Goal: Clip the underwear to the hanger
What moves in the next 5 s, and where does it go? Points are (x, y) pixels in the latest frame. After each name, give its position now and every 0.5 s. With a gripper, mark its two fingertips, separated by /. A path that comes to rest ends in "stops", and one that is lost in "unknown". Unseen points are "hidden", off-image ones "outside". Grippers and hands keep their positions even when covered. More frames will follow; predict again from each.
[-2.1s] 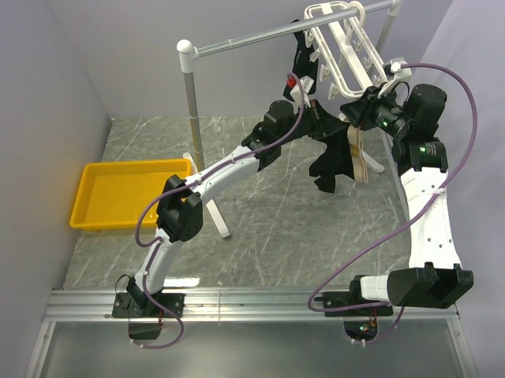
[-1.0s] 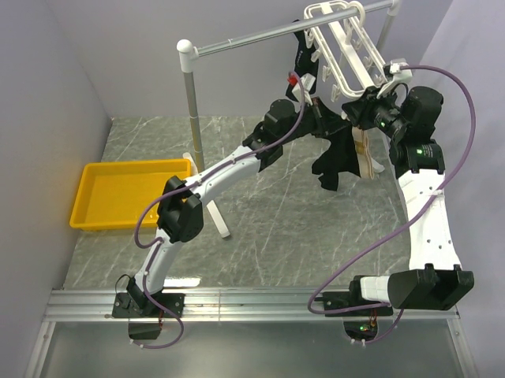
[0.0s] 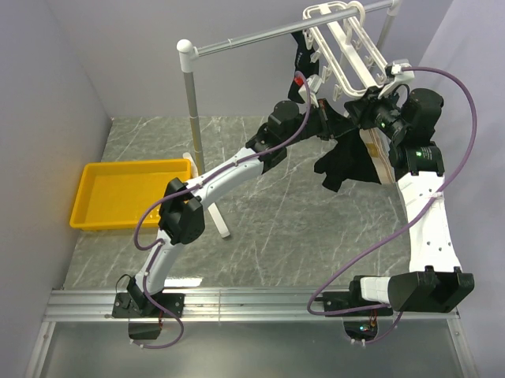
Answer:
black underwear with beige waistband: (353, 157) (349, 154) (345, 153) (334, 153) (317, 148) (305, 142) (304, 145) (311, 146) (318, 149) (328, 148) (333, 149)
black underwear with white lettering: (304, 65) (303, 68) (303, 68) (302, 60) (311, 59) (324, 62) (328, 56) (320, 56) (311, 58) (306, 60) (303, 64)
robot's left gripper: (357, 124)/(357, 124) (357, 124)/(357, 124) (356, 122)/(356, 122) (343, 125)/(343, 125) (330, 119)/(330, 119) (307, 112)/(309, 112) (293, 113)/(299, 116) (286, 118)/(294, 123) (281, 134)/(288, 144) (302, 146)/(305, 163) (304, 143)/(307, 160)
robot's right gripper: (346, 103)/(351, 102) (344, 104)/(354, 102) (341, 104)/(357, 101) (334, 114)/(358, 108) (330, 138)/(355, 129) (344, 152)/(368, 143) (350, 146)/(371, 139) (351, 139)/(370, 132) (360, 138)/(378, 133) (369, 117)/(388, 111) (376, 96)/(393, 92)

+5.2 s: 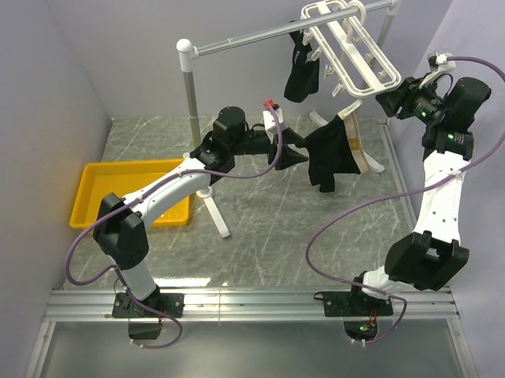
black underwear with beige waistband: (335, 150) (332, 147) (303, 143) (300, 141) (295, 143) (292, 141) (294, 146) (298, 144) (295, 144) (292, 147) (300, 145)
black underwear with white lettering: (301, 66) (305, 70) (324, 67) (331, 65) (328, 63) (329, 63) (326, 60) (322, 52) (322, 50) (322, 50) (318, 49)
robot's left gripper: (304, 142)/(308, 158) (305, 143)/(308, 159) (317, 140)/(321, 151) (335, 121)/(339, 129) (337, 115)/(340, 123) (340, 116)/(341, 121) (342, 117)/(343, 120) (338, 114)/(340, 116) (341, 117)/(343, 120) (343, 118)/(345, 121) (340, 115)/(345, 122)
robot's right gripper: (376, 95)/(387, 92) (374, 95)/(377, 94) (344, 102)/(347, 100) (337, 105)/(340, 103) (333, 107)/(335, 106) (330, 108)/(333, 106) (330, 108)/(340, 104) (336, 102)/(350, 103) (337, 107)/(351, 111) (339, 105)/(349, 108) (345, 106)/(345, 106)

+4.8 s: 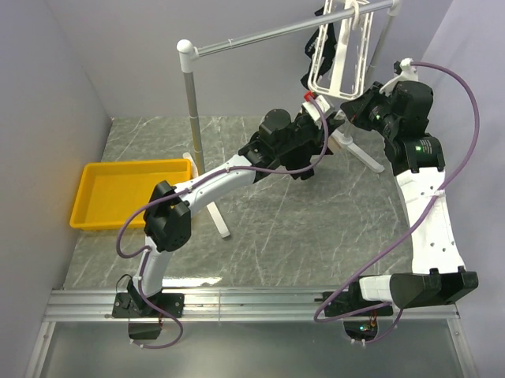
black underwear with beige waistband: (303, 144) (294, 148) (301, 144) (299, 145) (294, 143) (296, 145) (292, 148) (293, 147) (292, 149) stops
white clip hanger: (342, 46) (342, 46) (342, 47) (342, 47) (342, 48) (340, 50) (337, 50) (337, 50) (333, 51) stops
black underwear with white lettering: (318, 49) (317, 50) (322, 50) (323, 50) (323, 51) (320, 55) (313, 56) (318, 55) (312, 55) (311, 55) (307, 53)
robot's left gripper: (341, 117)/(344, 120) (340, 115)/(348, 126) (327, 129)/(333, 151) (330, 158)/(330, 181) (330, 148)/(328, 171) (331, 142)/(326, 167) (329, 145)/(323, 170) (322, 146)/(315, 170) (323, 144)/(315, 168) (307, 151)/(307, 151) (313, 156)/(304, 178)

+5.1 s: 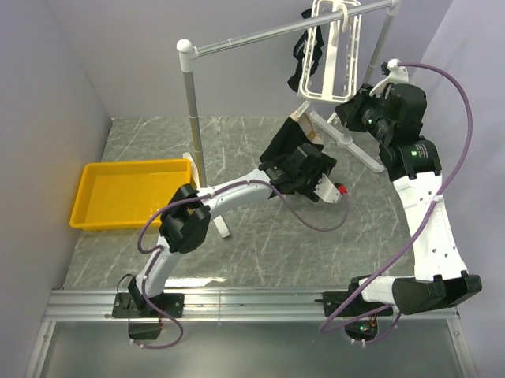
black underwear with beige waistband: (290, 148) (289, 147) (282, 148) (285, 148) (306, 149) (290, 144) (288, 143) (298, 147) (299, 148) (295, 151) (295, 153)
robot's left gripper: (320, 155)/(309, 179) (328, 138)/(318, 163) (304, 146)/(301, 151) (303, 163)/(303, 163) (312, 160)/(297, 183) (340, 158)/(323, 180) (305, 177)/(305, 177) (308, 164)/(308, 164) (307, 172)/(307, 172) (302, 180)/(302, 180) (315, 187)/(291, 205)

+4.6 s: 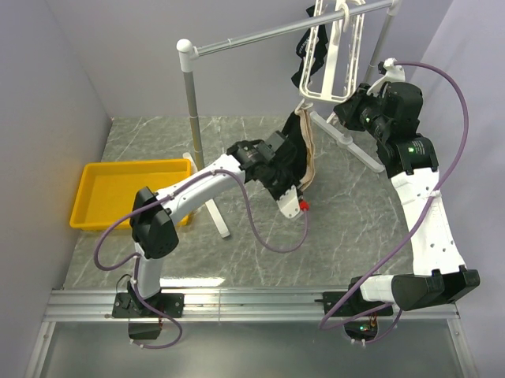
black underwear with beige waistband: (294, 153) (296, 153) (294, 154) (290, 151) (282, 148) (285, 150) (294, 147) (285, 142) (289, 144) (296, 145) (288, 143)
robot's left gripper: (295, 191)/(294, 192) (319, 185)/(295, 202) (309, 174)/(285, 187) (334, 158)/(311, 170) (292, 160)/(291, 160) (295, 168)/(295, 168) (327, 161)/(305, 175) (335, 150)/(314, 163) (303, 167)/(294, 172) (301, 172)/(282, 182) (326, 172)/(301, 184)

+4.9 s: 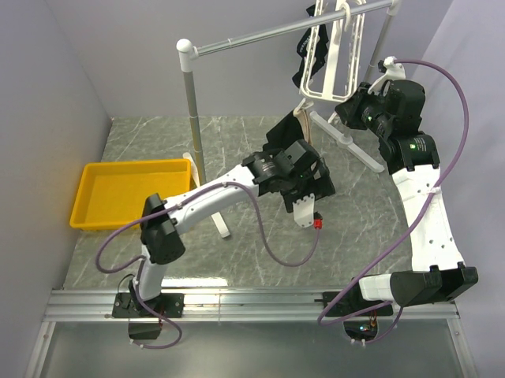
black underwear with beige waistband: (289, 143) (286, 141) (299, 148) (308, 152) (309, 145) (308, 137) (308, 133) stops
black underwear with white lettering: (311, 48) (312, 47) (309, 47) (314, 50) (318, 51) (316, 51) (315, 51) (312, 51) (302, 50) stops
robot's left gripper: (327, 172)/(301, 185) (286, 169)/(286, 169) (308, 155)/(308, 155) (312, 155)/(312, 156) (315, 143)/(315, 144) (315, 131)/(315, 131) (317, 127)/(317, 128) (316, 128)/(316, 128) (319, 123)/(319, 124) (320, 119)/(320, 120) (319, 119)/(319, 119)

